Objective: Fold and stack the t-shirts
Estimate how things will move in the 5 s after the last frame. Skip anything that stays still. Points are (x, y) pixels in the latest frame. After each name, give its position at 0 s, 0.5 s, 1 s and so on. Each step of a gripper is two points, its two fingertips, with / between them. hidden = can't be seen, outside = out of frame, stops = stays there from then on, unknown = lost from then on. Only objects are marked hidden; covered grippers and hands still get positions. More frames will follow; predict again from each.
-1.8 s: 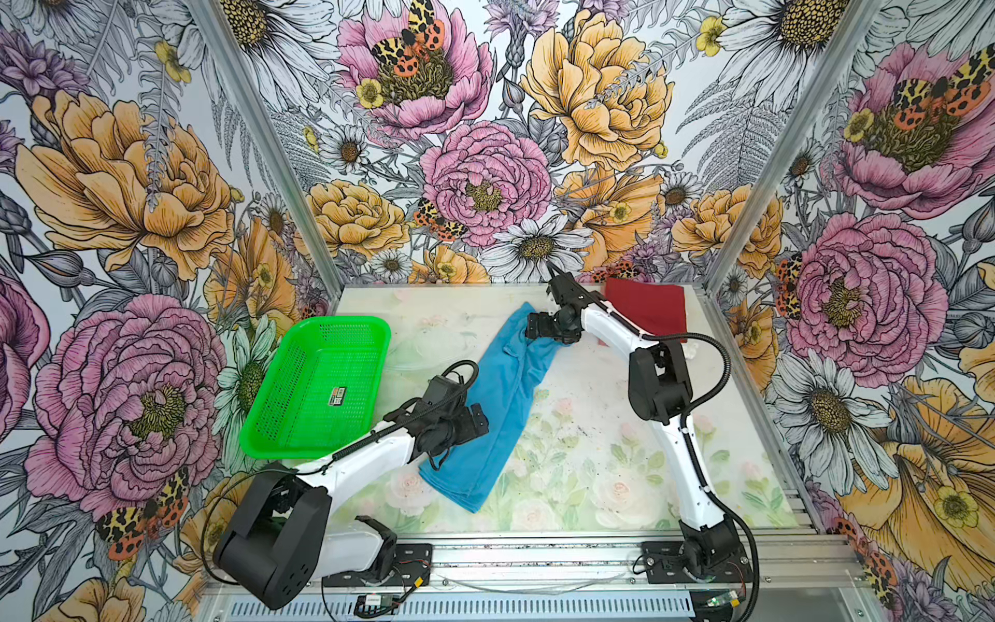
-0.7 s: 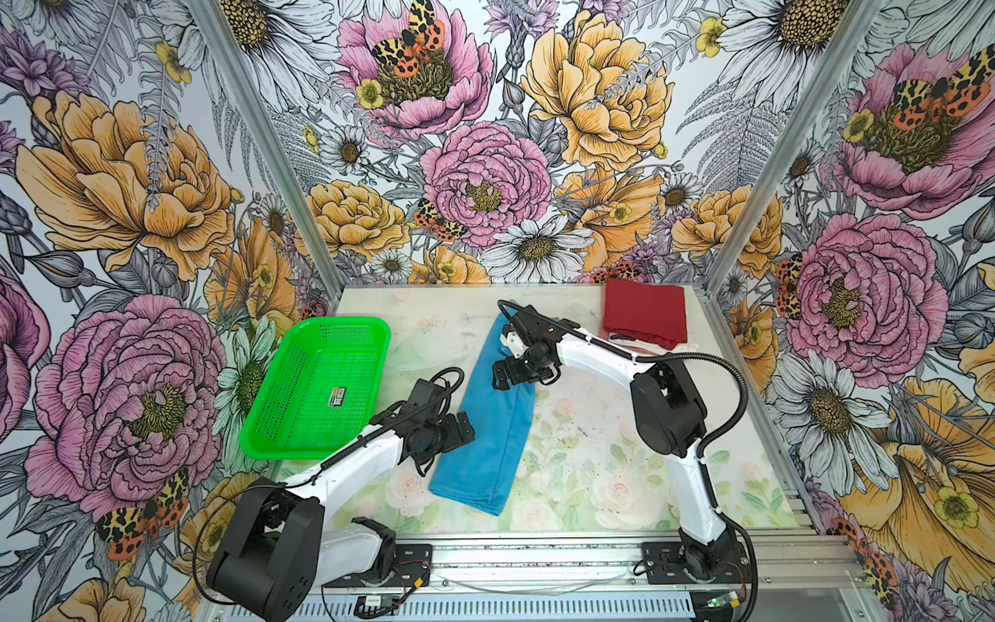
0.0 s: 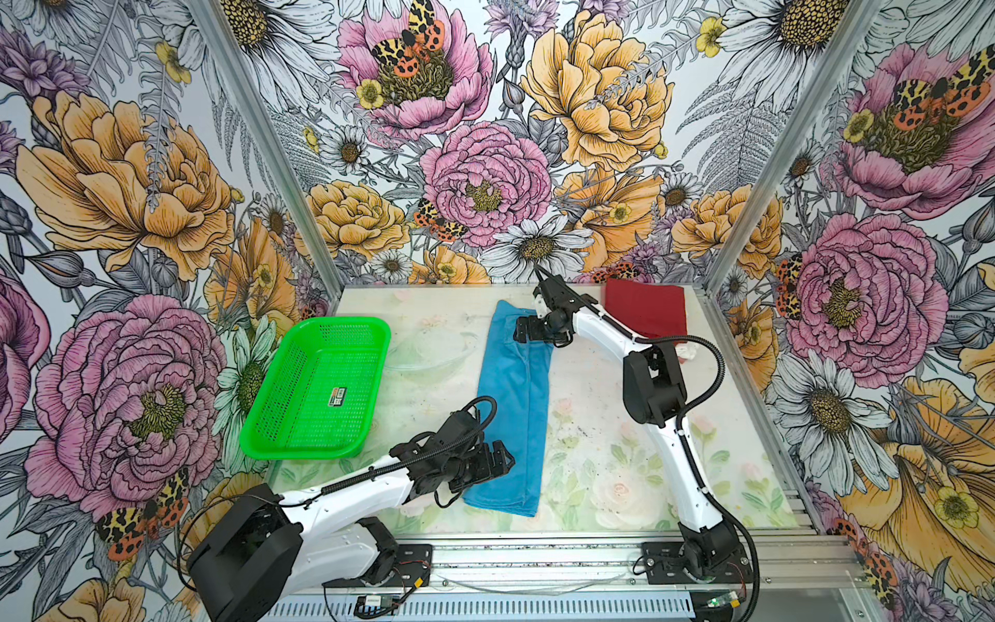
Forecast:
blue t-shirt: (512, 409) (512, 409) (512, 409) (512, 409) (512, 409) (518, 398) (520, 378) (521, 371) stops
robot's left gripper: (479, 475)/(513, 462) (451, 480)/(481, 463) (458, 498)/(464, 495) (451, 495)/(472, 488) (458, 494)/(459, 494) (472, 474)/(473, 474) (488, 391)/(489, 391) (486, 372)/(487, 372) (483, 371)/(497, 365) (464, 362)/(492, 347) (435, 394)/(463, 374)
robot's right gripper: (514, 337)/(544, 337) (529, 386)/(560, 378) (537, 489)/(556, 479) (529, 512)/(543, 504) (533, 509)/(534, 508) (543, 488)/(544, 487) (556, 406)/(556, 406) (552, 377)/(552, 377) (549, 371)/(558, 376) (540, 368)/(559, 375) (484, 363)/(502, 367)

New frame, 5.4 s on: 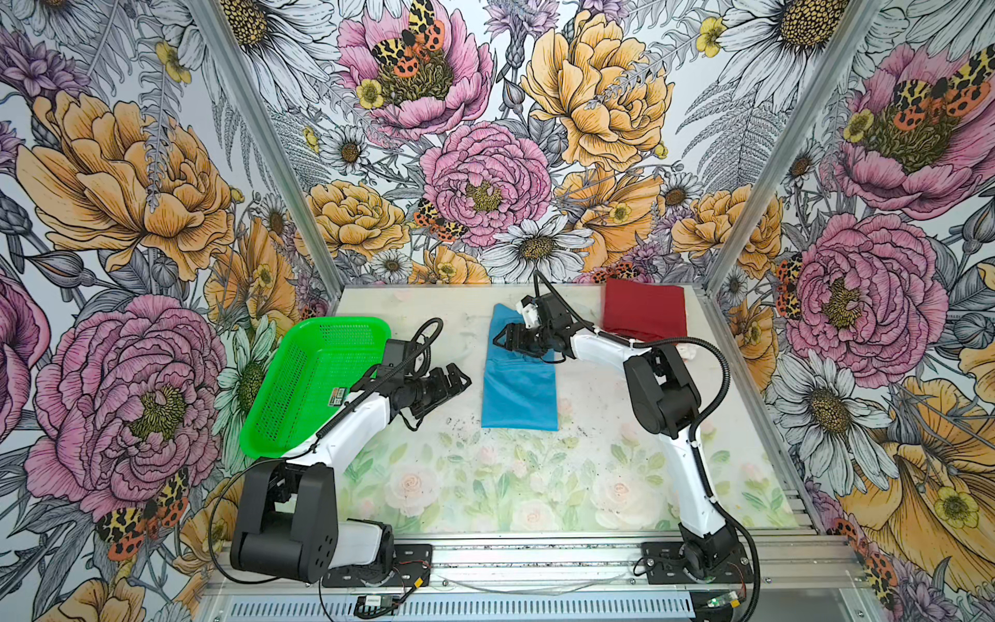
blue t-shirt: (521, 367) (521, 367) (521, 367) (521, 367) (521, 368) (521, 375) (530, 410) (539, 414) (543, 403) stops
robot's left gripper: (441, 400)/(470, 382) (468, 414)/(490, 404) (476, 422)/(490, 416) (482, 424)/(485, 422) (482, 424)/(494, 418) (487, 431)/(488, 431) (485, 473)/(486, 473) (505, 430)/(505, 430) (515, 378)/(515, 378) (518, 368)/(519, 367) (505, 368)/(527, 360)
robot's right gripper: (495, 340)/(514, 345) (528, 361)/(548, 364) (546, 415)/(557, 416) (553, 433)/(562, 433) (553, 429)/(565, 428) (553, 432)/(554, 432) (565, 487)/(565, 487) (572, 448)/(573, 448) (587, 398)/(588, 398) (585, 386)/(585, 387) (575, 370)/(591, 379)

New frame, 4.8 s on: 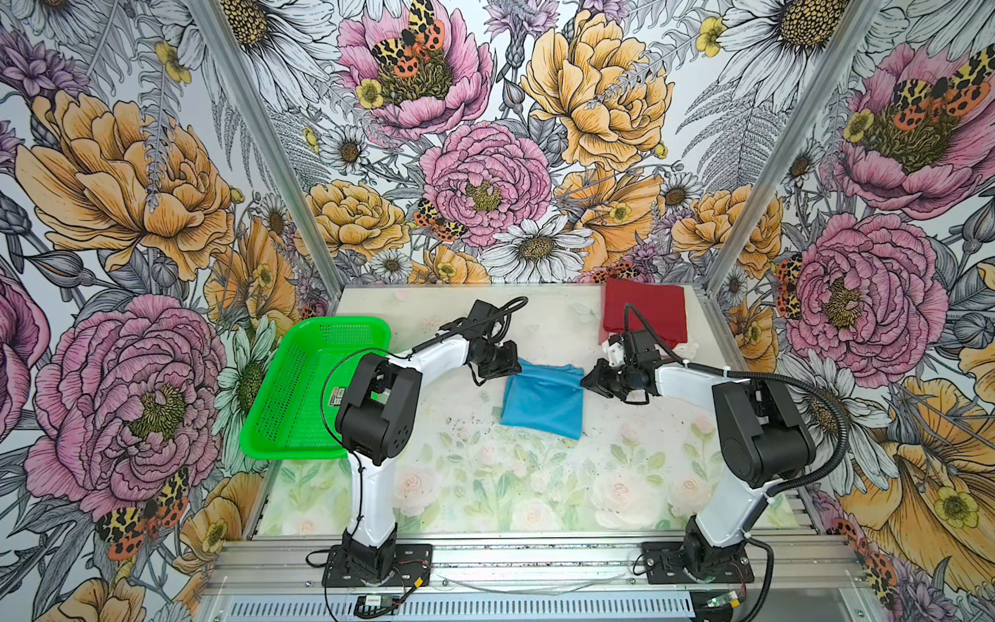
blue t-shirt: (544, 400) (544, 398) (544, 395) (544, 390) (544, 390) (544, 391) (543, 392) (538, 392) (538, 389) (562, 367) (603, 327)
robot's left gripper: (519, 370)/(521, 369) (487, 362)/(516, 349) (476, 395)/(505, 382) (495, 394)/(525, 384) (501, 387)/(528, 379) (519, 387)/(524, 386) (518, 388)/(520, 388) (519, 389)/(520, 389) (512, 390)/(522, 387) (459, 374)/(488, 360) (447, 391)/(476, 375)
robot's right gripper: (582, 382)/(585, 384) (565, 358)/(584, 365) (528, 360)/(545, 367) (545, 347)/(567, 353) (567, 394)/(593, 401) (568, 395)/(593, 401) (561, 390)/(584, 397) (532, 384)/(551, 388) (535, 391)/(539, 392) (559, 359)/(563, 360) (605, 293)/(608, 295)

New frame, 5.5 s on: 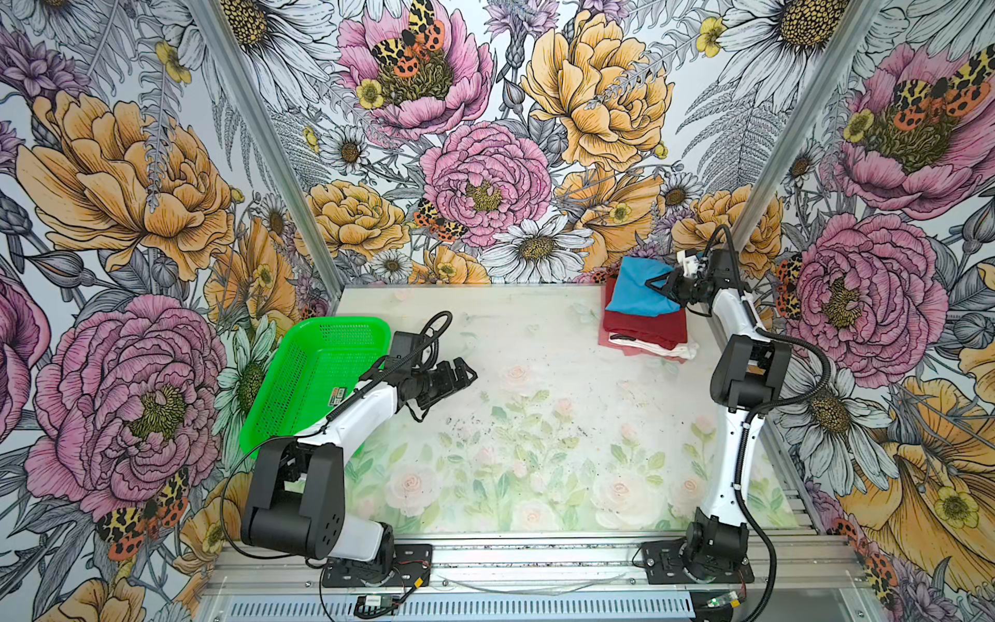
robot's left gripper: (446, 392)/(475, 376) (445, 393)/(474, 377) (446, 394)/(475, 377) (446, 394)/(475, 377) (445, 394)/(475, 377) (443, 392)/(472, 376) (461, 364)/(498, 364) (433, 369)/(473, 380) (381, 373)/(422, 372) (367, 366)/(407, 361) (375, 356)/(414, 354)
robot's right gripper: (646, 282)/(649, 285) (655, 293)/(671, 312) (644, 271)/(666, 285) (628, 289)/(650, 301) (653, 278)/(674, 292) (661, 281)/(688, 295) (643, 290)/(679, 290) (633, 370)/(672, 365) (631, 378)/(670, 376) (634, 364)/(674, 364) (652, 356)/(693, 361)

